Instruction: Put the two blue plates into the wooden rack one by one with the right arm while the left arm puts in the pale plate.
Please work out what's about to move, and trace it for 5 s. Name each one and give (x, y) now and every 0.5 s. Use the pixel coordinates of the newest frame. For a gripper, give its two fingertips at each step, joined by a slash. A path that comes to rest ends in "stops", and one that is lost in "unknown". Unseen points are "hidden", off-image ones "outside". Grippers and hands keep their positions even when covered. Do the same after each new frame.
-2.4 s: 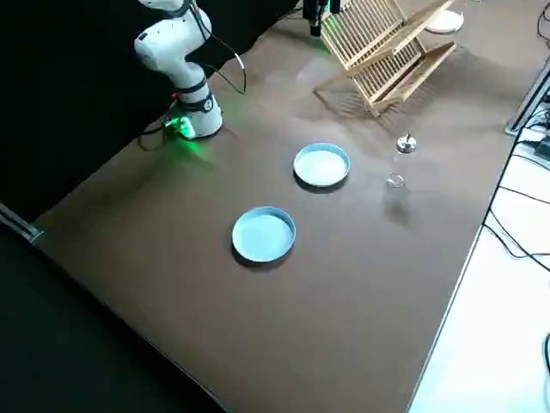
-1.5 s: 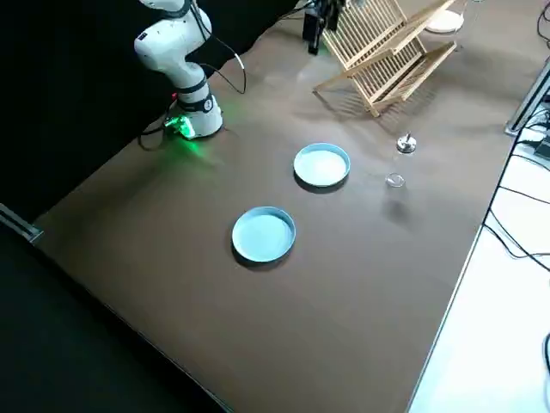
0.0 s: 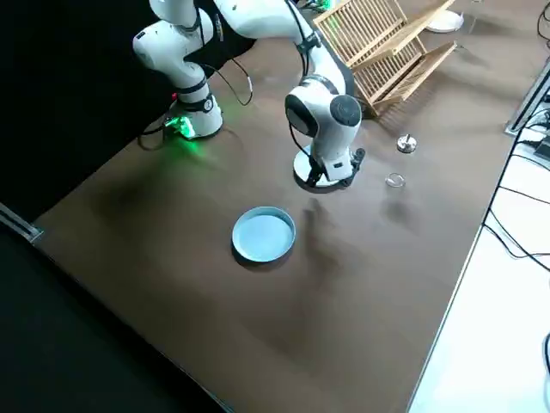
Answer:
light blue plate: (322, 165) (322, 165) (318, 161) (311, 110) (317, 65) (330, 30) (340, 19) (347, 28) (348, 34) (350, 40) (350, 40)
pale plate: (442, 21) (442, 21) (440, 21) (436, 18) hidden hidden hidden hidden hidden hidden (392, 11)
left gripper: (309, 185)/(329, 165) (305, 192)/(324, 173) (305, 185)/(313, 176) (307, 140)/(313, 134) (312, 95)/(317, 89) (317, 56)/(322, 51) (323, 39)/(328, 35) (330, 42)/(335, 38) (334, 48)/(345, 37) (335, 57)/(353, 40) (310, 114)/(330, 93)

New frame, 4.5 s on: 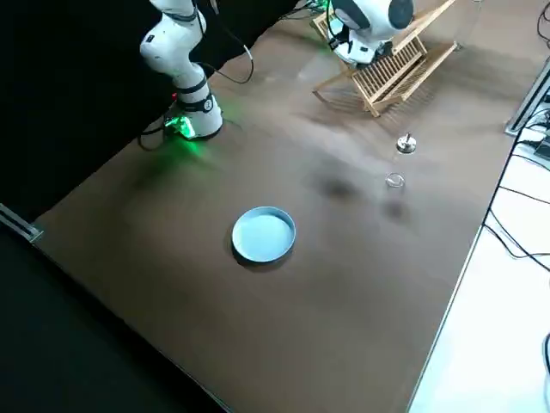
light blue plate: (264, 234) (264, 234) (264, 234) (264, 234) (263, 232) (261, 230) (260, 221) (266, 166) (273, 112) (287, 66) (316, 38)
left gripper: (337, 53)/(354, 37) (312, 111)/(332, 89) (279, 172)/(300, 151) (243, 235)/(266, 215) (237, 250)/(255, 234) (239, 253)/(250, 243) (241, 249)/(246, 243) (249, 199)/(254, 193) (257, 149)/(262, 143) (271, 104)/(276, 98) (299, 68)/(304, 63)

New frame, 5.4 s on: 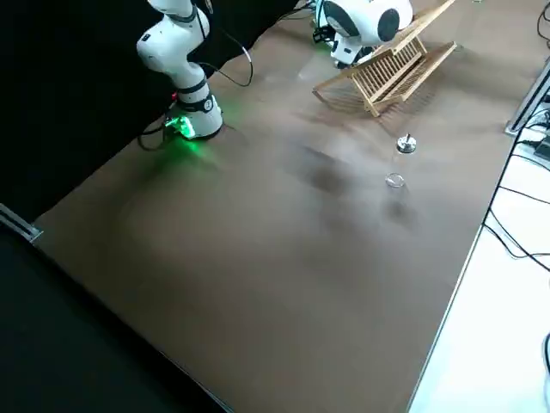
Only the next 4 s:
light blue plate: (339, 15) (344, 24) (349, 32) (350, 36) (351, 39) stops
left gripper: (321, 40)/(326, 35) (327, 43)/(332, 39) (333, 47)/(338, 43) (334, 55)/(344, 45) (334, 64)/(350, 48) (338, 71)/(357, 50) (344, 72)/(363, 49) (343, 41)/(362, 23) (342, 14)/(361, 0)

